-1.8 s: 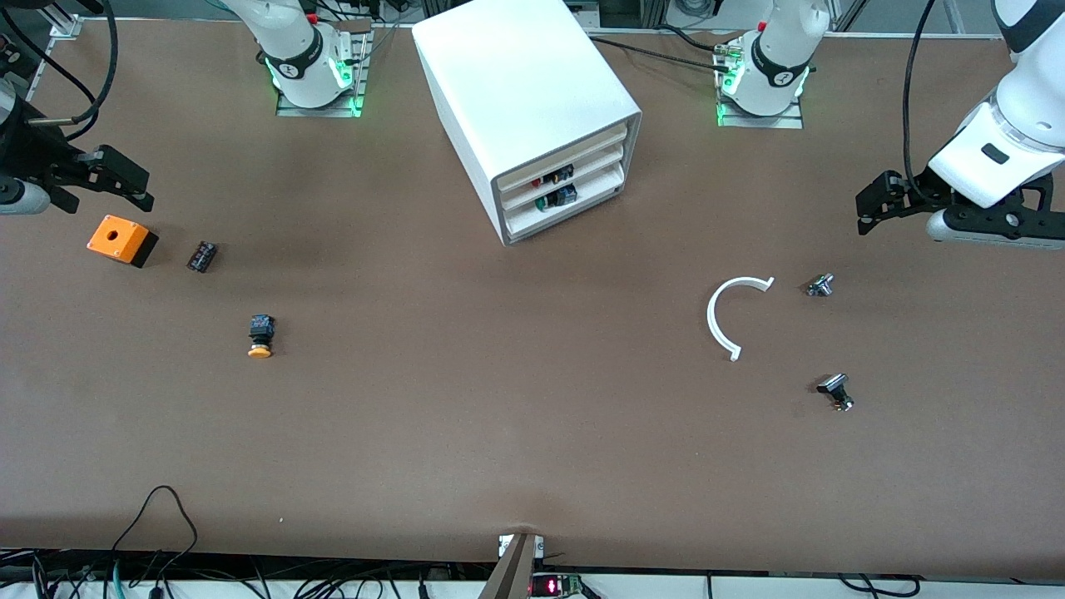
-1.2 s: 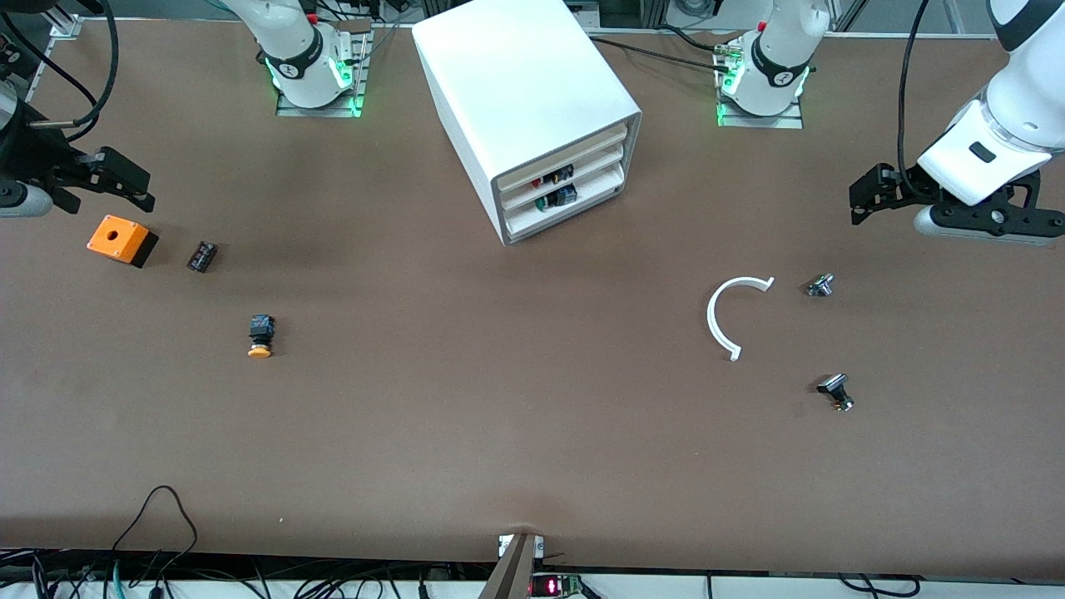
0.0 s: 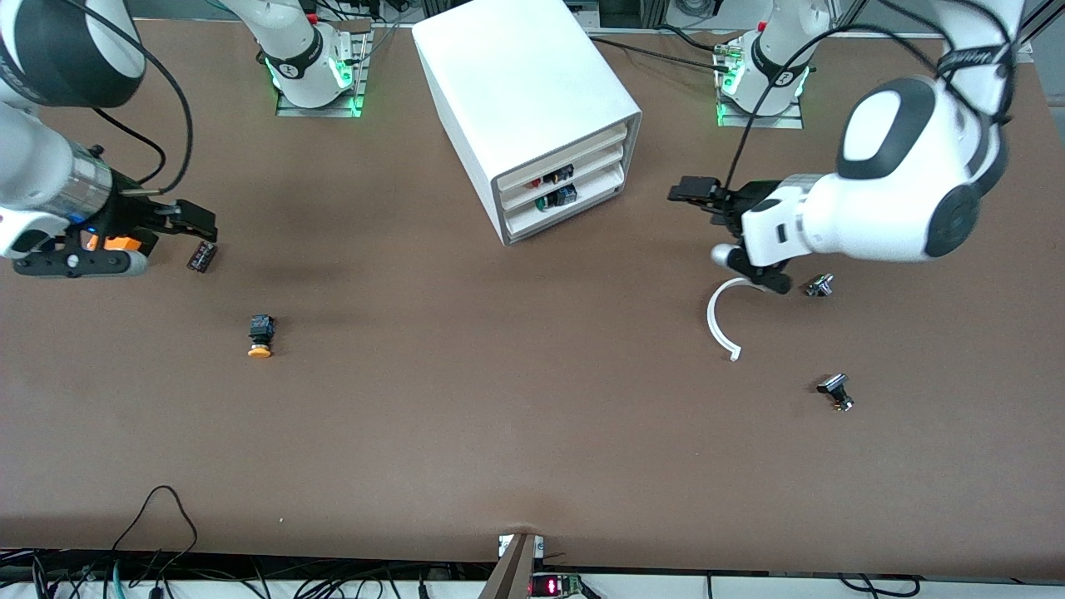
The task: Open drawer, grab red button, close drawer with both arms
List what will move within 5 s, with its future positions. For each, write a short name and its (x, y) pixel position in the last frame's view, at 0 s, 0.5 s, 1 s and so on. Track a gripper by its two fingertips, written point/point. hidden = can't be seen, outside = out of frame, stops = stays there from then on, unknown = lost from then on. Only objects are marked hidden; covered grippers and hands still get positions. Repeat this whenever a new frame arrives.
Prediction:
red push button: (553, 176) (553, 176) (553, 176) (553, 176) (553, 176) (553, 176) (566, 199) (589, 237) (592, 244) (596, 251) (597, 255)
white drawer: (544, 135) (544, 135) (544, 135) (544, 135) (544, 135) (544, 135) (557, 159) (578, 199) (581, 205) (584, 211) (586, 215)
robot's left gripper: (669, 194)/(707, 216) (627, 196)/(646, 221) (621, 184)/(631, 203) (598, 174)/(610, 195) (577, 163)/(587, 181) (579, 169)/(581, 174) (593, 193)/(595, 199) (623, 248)/(626, 253) (629, 250)/(638, 272) (690, 250)/(708, 283) (755, 252)/(785, 284)
robot's right gripper: (153, 238)/(213, 237) (208, 260)/(264, 262) (251, 271)/(305, 277) (293, 276)/(345, 287) (327, 276)/(378, 292) (341, 276)/(388, 297) (342, 277)/(386, 299) (380, 279)/(422, 308) (449, 264)/(485, 301) (524, 251)/(551, 292) (576, 241)/(595, 281)

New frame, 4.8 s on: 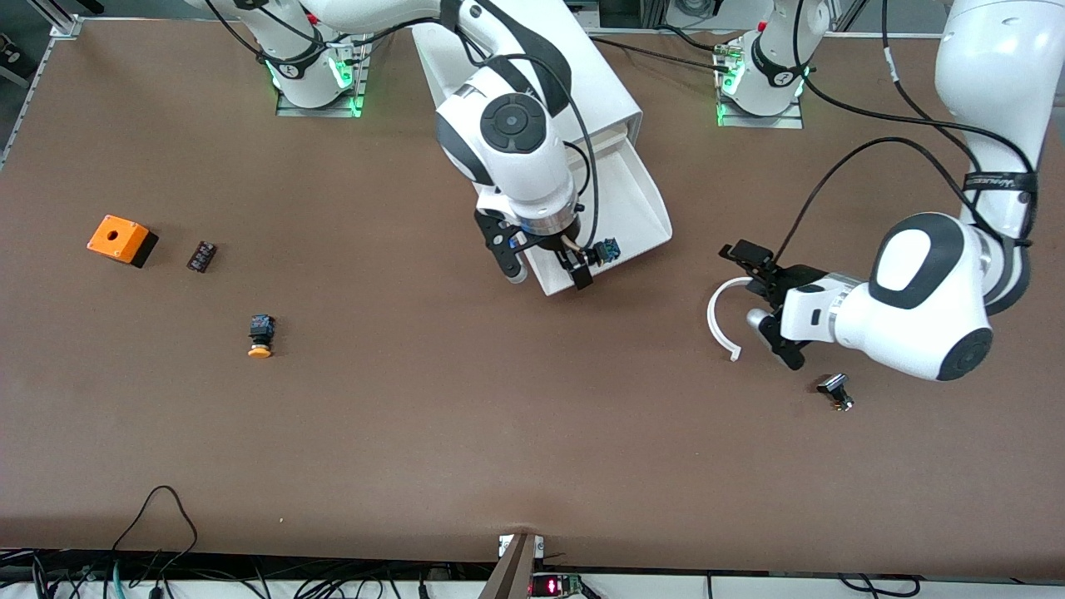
red push button: (597, 255) (597, 255) (597, 255) (592, 257) (556, 275) (467, 311) (362, 347) (304, 359) stops
robot's left gripper: (723, 251)/(748, 283) (798, 235)/(839, 269) (861, 214)/(917, 248) (857, 218)/(912, 251) (857, 218)/(911, 251) (856, 217)/(911, 251) (855, 217)/(910, 251) (854, 218)/(909, 251) (745, 229)/(801, 255) (662, 284)/(714, 290) (628, 311)/(675, 296)
robot's right gripper: (555, 242)/(579, 283) (586, 239)/(604, 279) (595, 246)/(607, 271) (597, 249)/(605, 267) (565, 260)/(576, 280) (448, 301)/(470, 311) (321, 352)/(344, 353) (292, 352)/(311, 350) (285, 347)/(310, 344) (241, 364)/(289, 359) (187, 335)/(243, 328)

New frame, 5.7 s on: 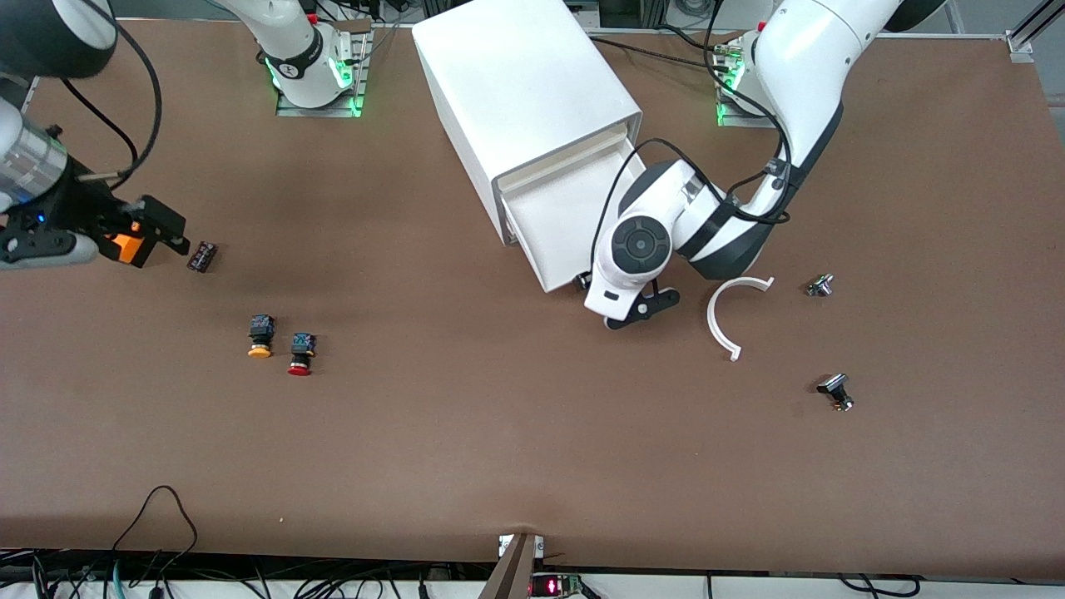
white drawer: (584, 211) (571, 186) (559, 163) (549, 144) (546, 138) stops
robot's left gripper: (589, 279)/(632, 261) (576, 244)/(619, 229) (570, 228)/(613, 214) (560, 212)/(603, 197) (558, 209)/(601, 193) (553, 207)/(595, 189) (557, 209)/(599, 191) (588, 233)/(633, 215) (665, 268)/(718, 260) (725, 266)/(785, 270) (837, 258)/(900, 265)
robot's right gripper: (119, 251)/(182, 247) (105, 198)/(172, 195) (88, 192)/(155, 195) (88, 192)/(156, 194) (84, 192)/(153, 194) (79, 190)/(150, 193) (73, 189)/(143, 192) stops

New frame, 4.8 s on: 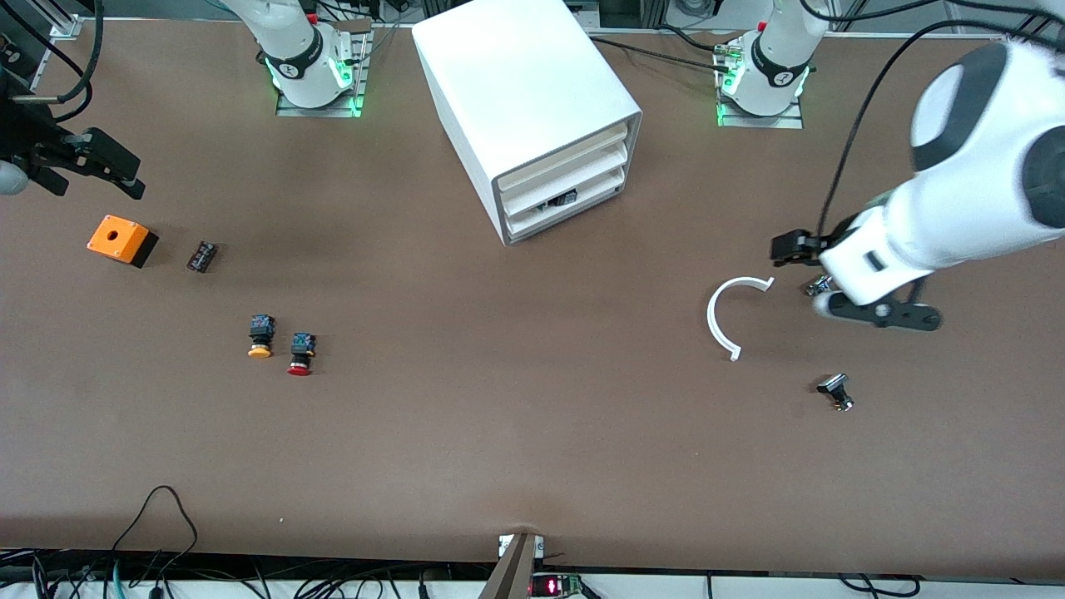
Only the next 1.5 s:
robot's left gripper: (780, 260)/(841, 270) (867, 230)/(933, 236) (857, 219)/(925, 225) (856, 219)/(924, 225)

